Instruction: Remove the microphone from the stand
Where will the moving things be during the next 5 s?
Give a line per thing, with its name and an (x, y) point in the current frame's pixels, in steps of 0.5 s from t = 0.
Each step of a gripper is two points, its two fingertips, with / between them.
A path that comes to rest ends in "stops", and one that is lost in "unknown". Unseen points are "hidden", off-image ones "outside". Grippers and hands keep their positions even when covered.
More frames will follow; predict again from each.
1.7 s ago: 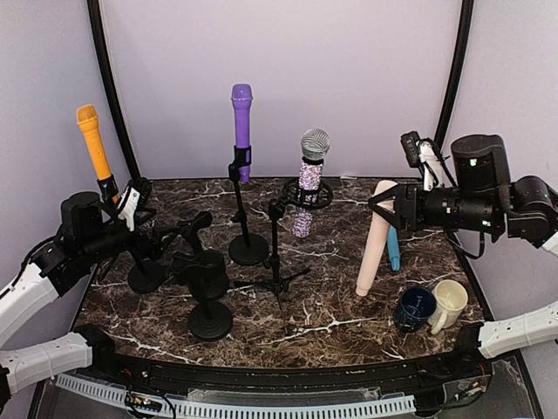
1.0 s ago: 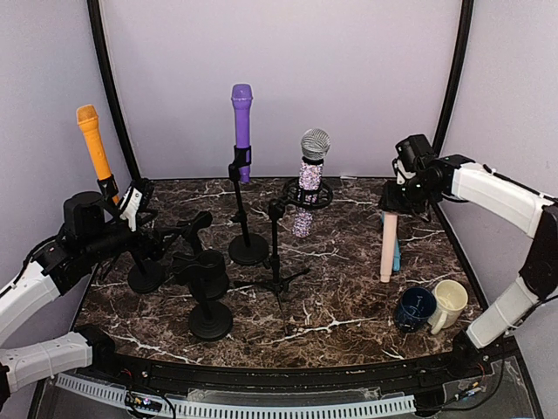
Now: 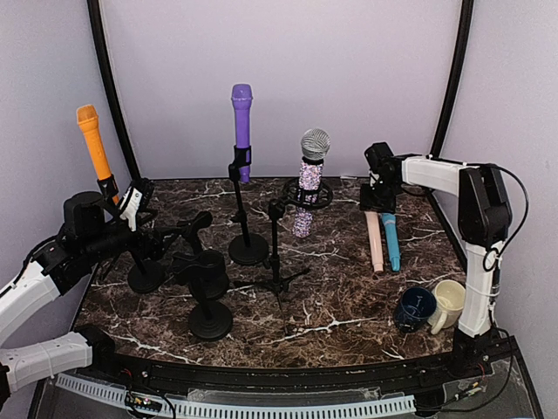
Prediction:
robot's left gripper: (157, 212)/(180, 230) (157, 212)/(180, 230) (157, 212)/(180, 230) (154, 210)/(177, 228) (147, 175)/(172, 192) (183, 161)/(202, 181) (244, 183)/(262, 206) (257, 195)/(275, 215) (266, 207)/(279, 222) (273, 217)/(281, 226) (277, 217)/(279, 220)
robot's right gripper: (362, 208)/(377, 210) (362, 218)/(377, 219) (357, 217)/(381, 220) (354, 208)/(382, 213) (359, 189)/(389, 196) (359, 197)/(387, 206) (349, 215)/(374, 225) (348, 208)/(372, 218) stops

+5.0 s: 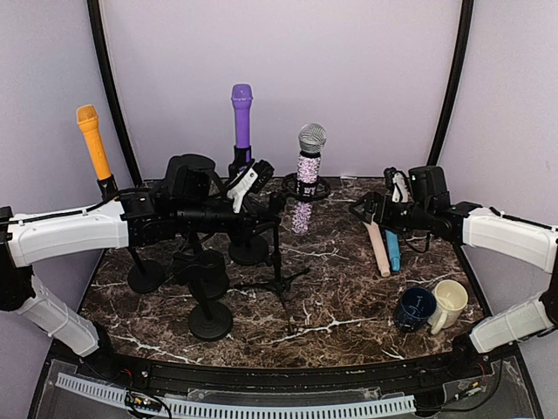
glittery microphone with silver head: (307, 176) (312, 173) (316, 169) (314, 162) (314, 162) (314, 162) (314, 162) (314, 162) (314, 162) (312, 160) (316, 160)
black tripod microphone stand: (283, 242) (288, 238) (293, 233) (295, 228) (295, 228) (295, 228) (295, 228) (295, 228) (295, 228) (296, 225) (300, 225)
robot's left gripper: (277, 217)/(279, 220) (280, 219)/(282, 222) (289, 208)/(292, 211) (291, 202)/(294, 204) (293, 204)/(296, 206) (294, 204)/(296, 206) (293, 204)/(296, 206) (293, 204)/(296, 206) (294, 204)/(296, 206) (294, 203)/(297, 205) (299, 205)/(301, 207)
robot's right gripper: (350, 209)/(373, 219) (352, 212)/(375, 222) (358, 217)/(380, 229) (337, 236)/(354, 249) (301, 248)/(312, 260) (287, 246)/(296, 257) (283, 244)/(291, 254) (278, 243)/(285, 252) (280, 244)/(285, 251) (283, 244)/(288, 249) (287, 245)/(293, 249)

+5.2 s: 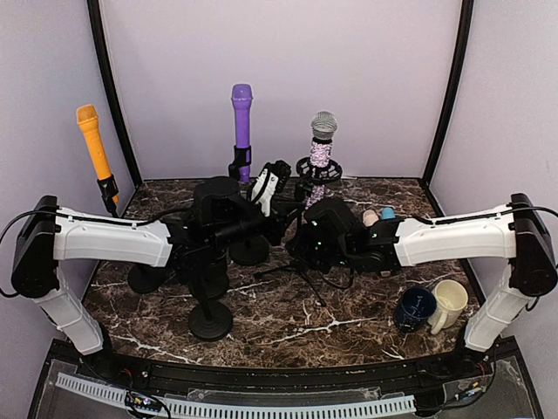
black tripod microphone stand: (302, 226) (304, 227) (304, 227) (304, 227) (304, 227) (304, 227) (304, 227) (307, 226) (309, 224) (319, 226) (320, 229)
robot's left gripper: (301, 205)/(304, 207) (304, 204)/(307, 206) (305, 203)/(308, 205) (305, 203)/(308, 205) (305, 203)/(308, 205) (305, 203)/(308, 205) (305, 203)/(308, 205) (308, 203)/(311, 205) (305, 205)/(315, 212) (299, 204)/(315, 218) (303, 211)/(319, 224)
robot's right gripper: (289, 245)/(295, 249) (295, 240)/(310, 252) (304, 238)/(318, 252) (294, 240)/(304, 251) (292, 241)/(301, 250) (294, 242)/(299, 247) (295, 242)/(301, 247) (299, 242)/(305, 246) (300, 241)/(306, 244) (314, 245)/(320, 246) (317, 250)/(323, 251)

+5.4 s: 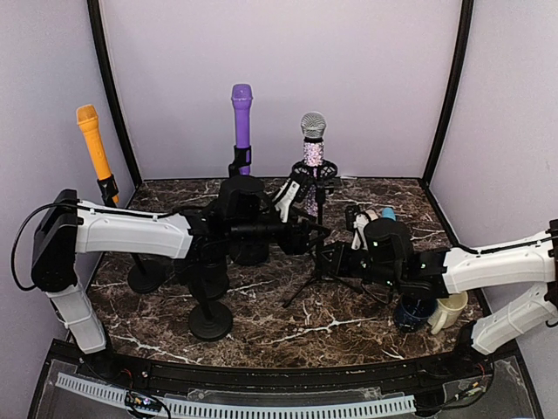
robot's right gripper: (318, 251)/(324, 252) (320, 252)/(325, 253) (321, 252)/(326, 253) (317, 250)/(323, 251) (317, 249)/(324, 250) (325, 251)/(350, 256) (321, 256)/(333, 264) (313, 252)/(321, 258) (315, 251)/(318, 253) stops

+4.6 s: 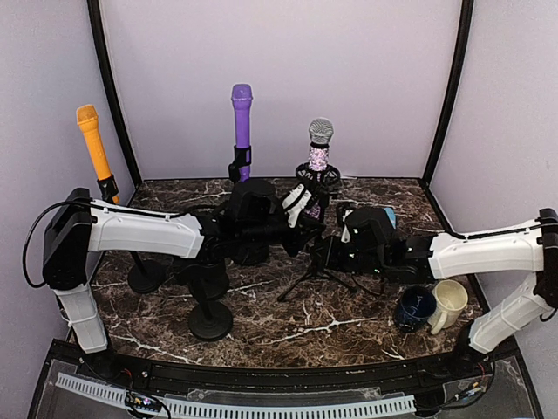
glittery microphone with silver head: (316, 168) (316, 168) (317, 172) (317, 172) (317, 173) (317, 174) (316, 179) (315, 186) (317, 185) (319, 184) (320, 207)
black tripod microphone stand: (320, 233) (320, 233) (319, 235) (319, 235) (319, 235) (319, 236) (319, 238) (319, 240) (321, 240) (323, 239) (323, 247)
robot's left gripper: (322, 226)/(324, 229) (322, 226)/(324, 228) (322, 230)/(324, 233) (322, 230)/(324, 233) (322, 230)/(324, 233) (322, 232)/(324, 234) (320, 231)/(324, 236) (302, 211)/(319, 231) (279, 204)/(298, 225) (273, 210)/(293, 230) (272, 210)/(292, 229)
robot's right gripper: (314, 250)/(319, 251) (314, 249)/(321, 250) (325, 245)/(350, 253) (321, 245)/(336, 256) (315, 251)/(321, 256) (310, 248)/(317, 254) (312, 249)/(316, 252) (313, 248)/(318, 250) (316, 246)/(321, 248) (317, 245)/(323, 246) (325, 244)/(349, 251)

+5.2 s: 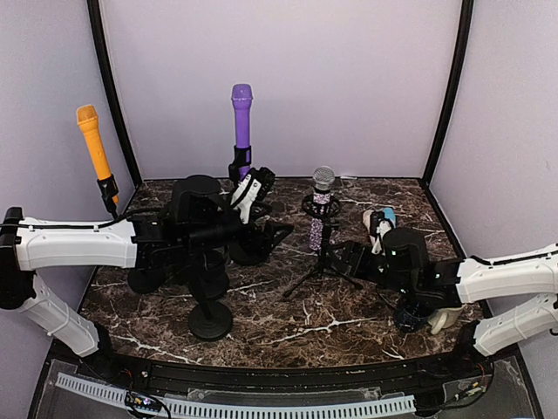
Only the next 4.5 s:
glittery microphone with silver head: (320, 207) (320, 207) (320, 207) (320, 207) (316, 212) (306, 225) (301, 230) stops
black tripod microphone stand: (323, 247) (323, 247) (323, 247) (323, 247) (322, 251) (318, 262) (316, 268) stops
robot's left gripper: (272, 209)/(292, 227) (275, 200)/(297, 216) (279, 198)/(301, 210) (276, 201)/(299, 212) (273, 195)/(297, 205) (277, 200)/(300, 211) (283, 212)/(304, 226) (289, 216)/(308, 231) stops
robot's right gripper: (330, 248)/(352, 256) (349, 211)/(373, 224) (321, 174)/(353, 178) (307, 180)/(336, 178) (309, 185)/(325, 183) (296, 201)/(310, 198) (292, 206)/(306, 202) stops

